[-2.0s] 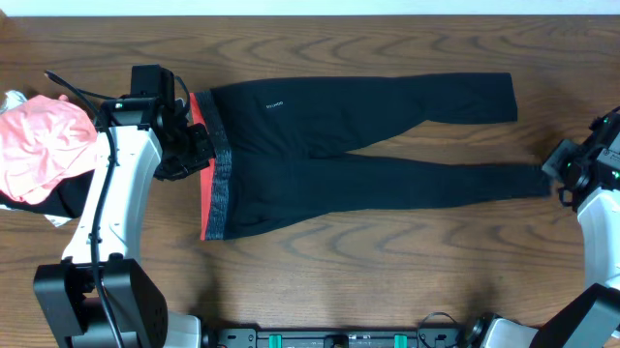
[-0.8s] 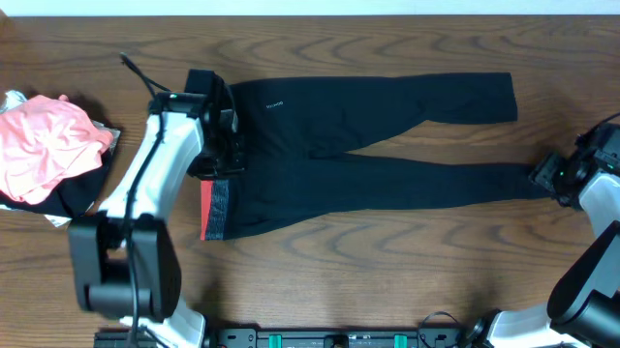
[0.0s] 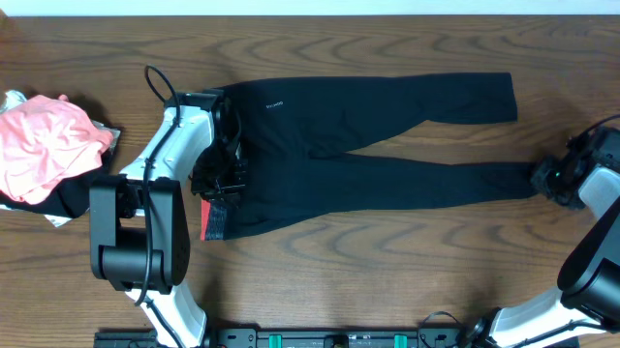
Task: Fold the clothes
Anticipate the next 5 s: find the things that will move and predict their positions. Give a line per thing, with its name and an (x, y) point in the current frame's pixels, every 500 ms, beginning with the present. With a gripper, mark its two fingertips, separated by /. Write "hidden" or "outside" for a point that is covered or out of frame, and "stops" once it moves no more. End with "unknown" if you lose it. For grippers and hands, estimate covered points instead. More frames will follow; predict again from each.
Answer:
dark leggings with red waistband: (334, 152) (334, 152) (334, 152) (335, 152) (338, 151) (342, 151) (342, 151) (343, 150) stops
robot's left gripper: (232, 207)/(239, 206) (230, 231)/(238, 230) (233, 221)/(243, 220) (233, 221)/(243, 220) (232, 223)/(242, 222) (226, 209)/(243, 207) (209, 224)/(237, 219) (224, 237)/(253, 228) (247, 237)/(269, 229) (256, 233)/(260, 232) (258, 221)/(259, 221)
robot's right gripper: (537, 177)/(542, 181) (557, 156)/(567, 164) (537, 171)/(557, 186) (543, 173)/(543, 173) (564, 167)/(564, 167) (560, 173)/(560, 173) stops

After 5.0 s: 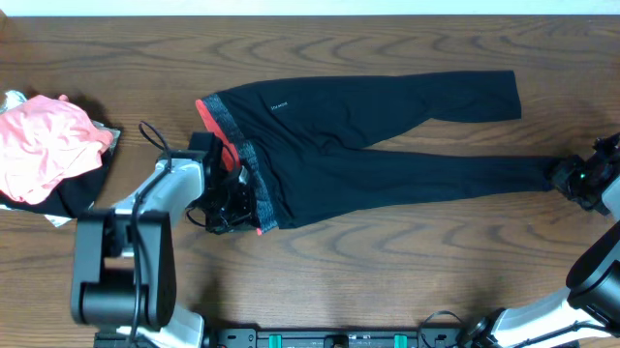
dark leggings with red waistband: (347, 148) (347, 148) (347, 148) (347, 148) (347, 148) (347, 148) (347, 148) (344, 149) (338, 151) (336, 145) (339, 130)
robot's left gripper: (258, 224)/(259, 224) (255, 199)/(256, 199) (246, 228)/(262, 211) (264, 236)/(275, 216) (266, 249)/(276, 227) (256, 229)/(265, 209) (244, 210)/(248, 204) (241, 214)/(242, 213) (222, 215)/(223, 214) (205, 216)/(206, 215) (179, 173)/(180, 172)
robot's right gripper: (558, 176)/(558, 176) (558, 177)/(558, 177) (558, 177)/(558, 177) (558, 177)/(558, 177) (558, 177)/(558, 177) (558, 177)/(558, 177) (558, 177)/(558, 177) (553, 182)/(553, 182) (550, 179)/(550, 179) (558, 163)/(558, 163) (561, 121)/(561, 121)

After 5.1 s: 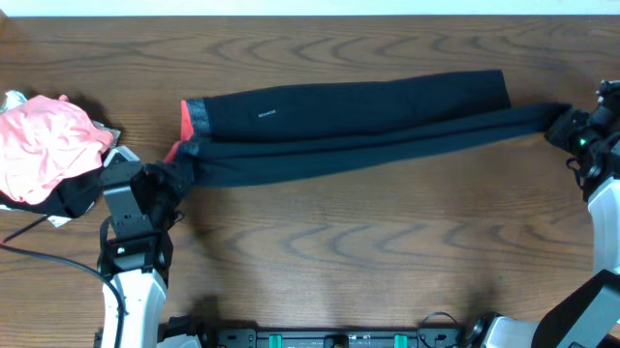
dark leggings with red waistband: (339, 127) (339, 119) (337, 111) (335, 108) (333, 108) (332, 108) (333, 110) (335, 114) (342, 129) (358, 157) (376, 165)
robot's left gripper: (173, 166)/(174, 165) (171, 137)/(172, 136) (167, 106)/(168, 105) (170, 121)/(183, 107) (155, 115)/(174, 97) (166, 89)/(173, 84) (200, 86)/(204, 84) (221, 106)/(222, 105) (222, 138)/(224, 137) (244, 160)/(246, 159) (263, 174)/(267, 175)
robot's right gripper: (561, 113)/(561, 113) (556, 91)/(556, 91) (522, 67)/(522, 67) (499, 89)/(510, 94) (511, 83)/(531, 92) (500, 73)/(510, 77) (487, 74)/(498, 77) (467, 100)/(479, 103) (489, 129)/(496, 132) (518, 153)/(524, 158) (520, 151)/(526, 157)

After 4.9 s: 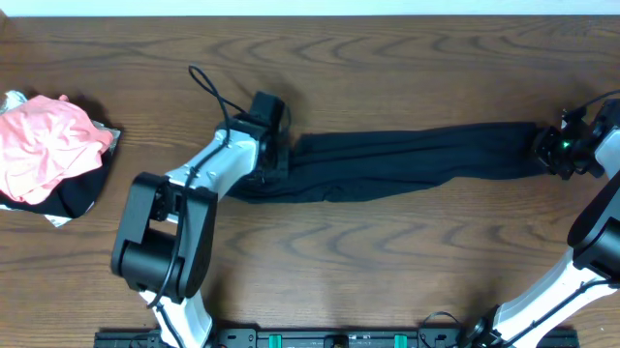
dark leggings with red waistband: (378, 164) (371, 167) (371, 167) (371, 167) (371, 167) (369, 167) stops
robot's left gripper: (271, 173)/(273, 173) (204, 154)/(212, 152) (206, 185)/(216, 181) (213, 188)/(220, 185) (212, 189)/(218, 186) (231, 136)/(238, 133) (215, 151)/(232, 146) (217, 147)/(239, 149) (218, 153)/(241, 156) (225, 160)/(232, 161) (223, 167)/(226, 167)
robot's right gripper: (519, 153)/(526, 158) (530, 150)/(538, 157) (517, 149)/(526, 154) stops

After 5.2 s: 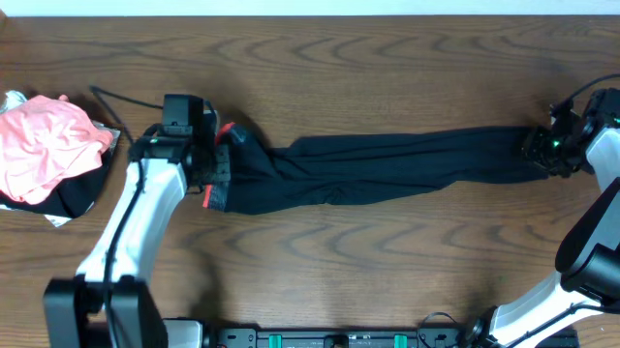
dark leggings with red waistband: (364, 168) (363, 171) (361, 173) (359, 175) (356, 176) (343, 180) (343, 180) (359, 180) (378, 180) (390, 180) (390, 180)
robot's left gripper: (217, 170)/(220, 170) (213, 214)/(219, 213) (210, 224)/(219, 222) (205, 166)/(209, 165) (237, 199)/(238, 198) (213, 199)/(214, 199) (215, 194)/(217, 194) (211, 194)/(227, 191) (214, 176)/(234, 172) (238, 139)/(244, 138) (279, 206)/(282, 206)
robot's right gripper: (513, 151)/(524, 157) (512, 153)/(523, 160) (512, 153)/(524, 160) (511, 153)/(523, 160) (512, 154)/(524, 160) (506, 148)/(517, 154) (459, 141)/(473, 143) (477, 150)/(489, 155) (517, 161)/(529, 169) stops

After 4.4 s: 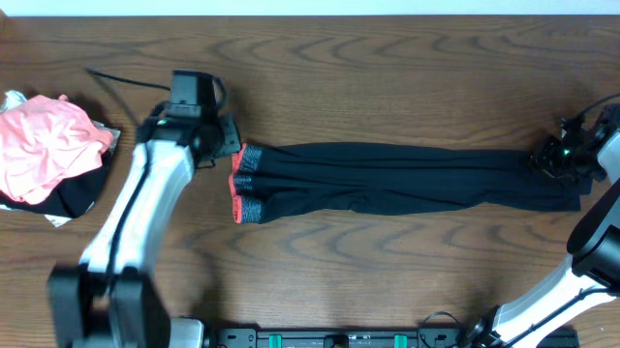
robot's left gripper: (223, 138)/(235, 135) (279, 196)/(283, 196) (231, 214)/(236, 213) (222, 186)/(228, 185) (236, 145)/(244, 144) (261, 178)/(269, 177) (261, 179)/(270, 178) (262, 179)/(270, 178) (261, 179)/(270, 178) (253, 180)/(283, 177) (233, 167)/(268, 161)
robot's right gripper: (522, 163)/(533, 171) (522, 162)/(533, 171) (522, 162)/(533, 171) (521, 161)/(533, 171) (531, 159)/(548, 172) (554, 181)/(576, 201) (571, 193)/(593, 217) (562, 177)/(573, 194) (552, 186)/(552, 186) (583, 167)/(583, 167) (606, 163)/(606, 163)

